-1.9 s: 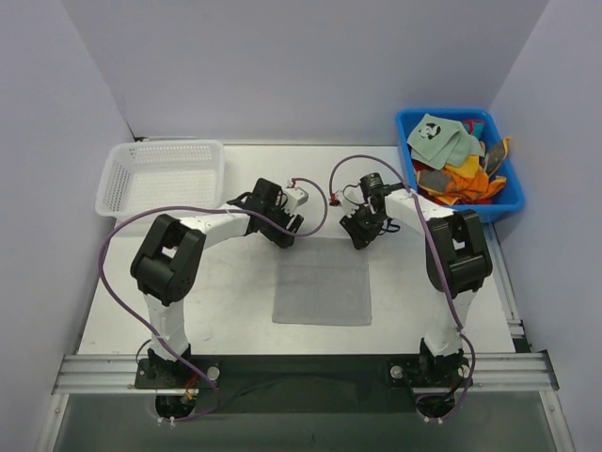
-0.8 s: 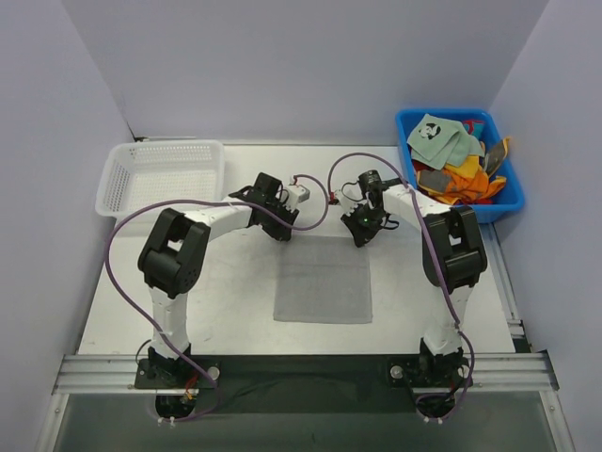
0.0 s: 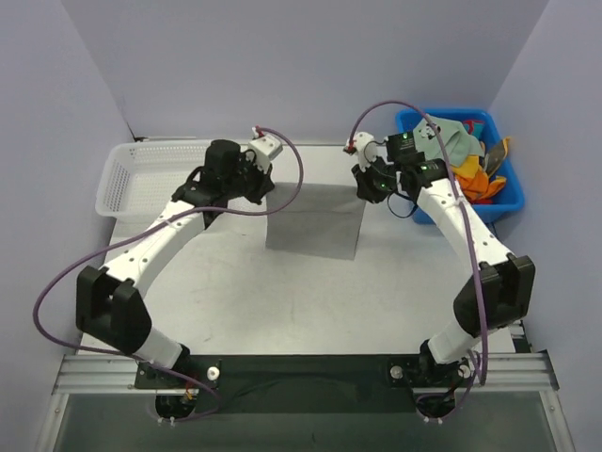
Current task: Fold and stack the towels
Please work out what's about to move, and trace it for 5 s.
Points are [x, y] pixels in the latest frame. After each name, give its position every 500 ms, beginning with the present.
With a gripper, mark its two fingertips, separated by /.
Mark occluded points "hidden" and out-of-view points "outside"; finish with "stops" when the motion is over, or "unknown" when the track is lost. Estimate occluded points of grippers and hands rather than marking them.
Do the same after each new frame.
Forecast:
gray towel: [315, 219] [306, 210] [308, 248] [311, 253] [311, 253] [310, 265] [310, 275] stops
robot's left gripper: [272, 184]/[272, 184] [255, 177]/[255, 177] [259, 229]/[259, 229] [269, 207]/[269, 207] [267, 219]/[267, 219] [266, 256]/[266, 256] [265, 266]/[265, 266] [252, 274]/[271, 274] [250, 274]/[274, 271] [258, 284]/[275, 281] [262, 289]/[271, 287]
robot's right gripper: [358, 191]/[358, 191] [356, 187]/[357, 187] [348, 224]/[348, 224] [346, 208]/[346, 208] [348, 225]/[349, 225] [349, 247]/[349, 247] [349, 264]/[349, 264] [346, 273]/[351, 271] [345, 284]/[351, 281] [347, 281]/[356, 279] [347, 285]/[359, 286]

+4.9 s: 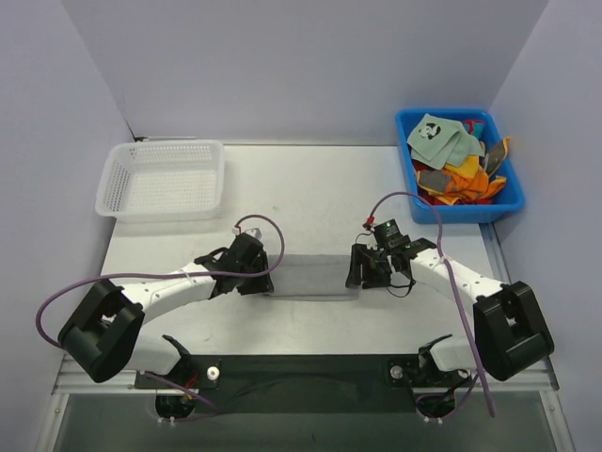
gray towel: [310, 277] [310, 277] [310, 278] [307, 281] [303, 283] [304, 282] [306, 281] [309, 272] [315, 271] [324, 269] [325, 269]
robot's left gripper: [261, 289]/[273, 287] [266, 289]/[267, 289] [264, 283]/[265, 283] [261, 292]/[262, 291] [252, 281]/[279, 277] [307, 284]/[316, 286] [311, 290]/[317, 291] [290, 260]/[308, 260] [232, 266]/[251, 259] [214, 268]/[242, 259] [203, 266]/[231, 257]
robot's right gripper: [347, 285]/[360, 286] [349, 283]/[351, 283] [351, 279]/[351, 279] [352, 295]/[353, 295] [345, 273]/[357, 274] [338, 267]/[342, 268] [340, 256]/[344, 259] [345, 241]/[350, 243] [343, 284]/[348, 286] [332, 260]/[352, 256] [280, 294]/[293, 278]

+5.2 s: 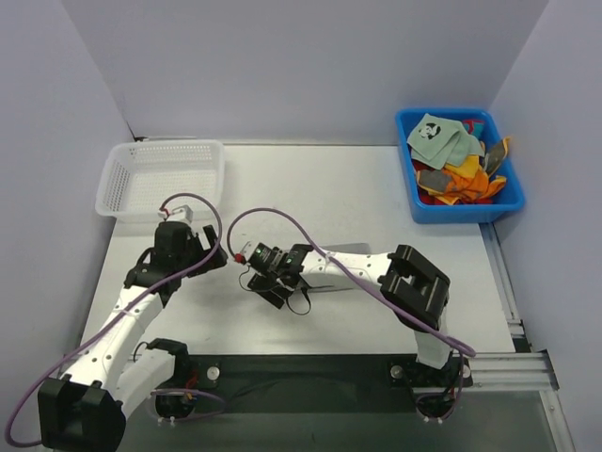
gray towel: [325, 268] [323, 270] [330, 269] [329, 271] [330, 271] [328, 272] [326, 274] [275, 224] [221, 173] [206, 178] [192, 185]
robot's left gripper: [197, 264]/[226, 254] [194, 265]/[223, 254] [219, 273]/[243, 258] [265, 280]/[287, 265] [281, 275]/[300, 260] [289, 277]/[294, 272] [283, 274]/[283, 273] [246, 199]/[247, 199] [190, 156]/[191, 156] [166, 161]/[167, 161] [164, 182]/[165, 182]
robot's right gripper: [277, 297]/[289, 279] [280, 288]/[281, 287] [295, 285]/[295, 285] [289, 285]/[290, 284] [289, 282]/[290, 281] [290, 283]/[290, 282] [287, 284]/[303, 269] [316, 276]/[340, 257] [320, 286]/[343, 267] [311, 283]/[332, 264] [308, 285]/[330, 267]

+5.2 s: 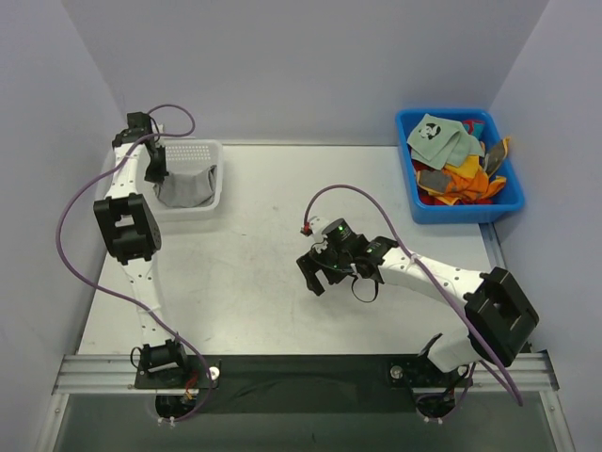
gray towel: [186, 188] [180, 191] [173, 192] stops
green panda towel: [443, 141] [443, 141] [443, 141] [443, 141] [443, 141] [443, 141] [443, 141] [426, 111] [374, 116] [302, 231] [297, 290]
robot's left gripper: [159, 183]/[160, 183] [148, 185]/[149, 185] [132, 186]/[153, 183] [101, 154]/[136, 145] [173, 200]/[206, 196] [215, 254]/[244, 258] [215, 256]/[245, 260] [214, 253]/[244, 257] [208, 245]/[239, 249] [200, 242]/[232, 244] [216, 250]/[244, 248]
robot's right gripper: [309, 286]/[330, 267] [308, 286]/[329, 267] [308, 286]/[329, 267] [320, 261]/[345, 246] [403, 169]/[436, 176] [429, 149]/[447, 160] [427, 136]/[435, 140] [429, 113]/[429, 113] [393, 7]/[394, 7] [301, 247]/[301, 247] [313, 316]/[329, 303]

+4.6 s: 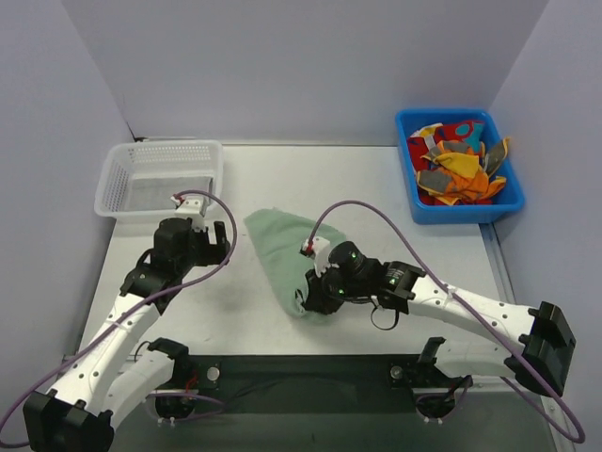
green panda towel: [294, 262] [298, 299] [302, 307] [312, 303] [308, 312] [303, 314] [302, 313] [302, 313] [301, 314] [299, 313] [297, 311]
robot's left gripper: [197, 242]/[229, 243] [230, 257]/[258, 257] [258, 272]/[281, 275] [281, 258]/[281, 258] [263, 297]/[263, 297] [257, 308]/[257, 308] [255, 309]/[255, 309] [257, 302]/[257, 302] [257, 307]/[260, 308] [228, 282]/[251, 281] [227, 279]/[243, 278]
robot's right gripper: [304, 303]/[304, 303] [314, 294]/[332, 283] [315, 301]/[335, 291] [334, 279]/[334, 279] [328, 328]/[341, 322] [310, 262]/[324, 256] [294, 270]/[299, 268] [297, 247]/[298, 247] [323, 288]/[335, 283] [318, 259]/[328, 255] [318, 263]/[328, 259]

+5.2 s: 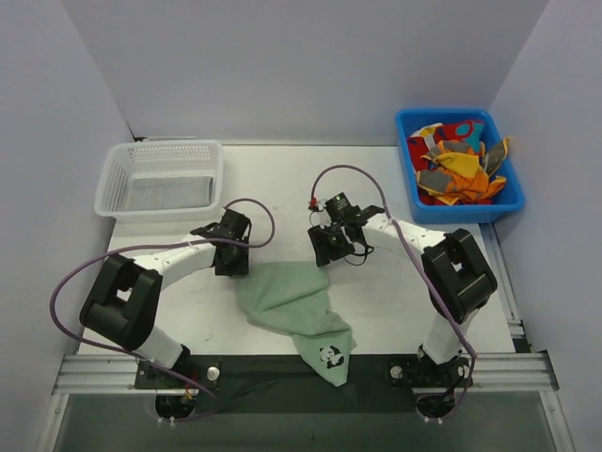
green panda towel: [297, 311] [297, 309] [297, 309] [297, 309] [297, 309] [297, 309] [301, 300] [298, 239] [305, 186] [309, 212] [302, 235]
robot's left gripper: [230, 274]/[244, 273] [241, 269]/[241, 269] [242, 268]/[242, 268] [242, 269]/[242, 269] [242, 270]/[242, 270] [242, 271]/[242, 271] [244, 268]/[244, 268] [256, 178]/[256, 178] [243, 130]/[243, 130] [234, 148]/[234, 148] [247, 140]/[247, 140]
robot's right gripper: [318, 264]/[328, 259] [318, 262]/[330, 256] [316, 260]/[327, 257] [312, 266]/[323, 264] [316, 264]/[325, 262] [319, 265]/[322, 264] [323, 261]/[323, 260] [345, 178]/[346, 178] [368, 135]/[369, 135] [386, 144]/[387, 143] [352, 138]/[353, 138]

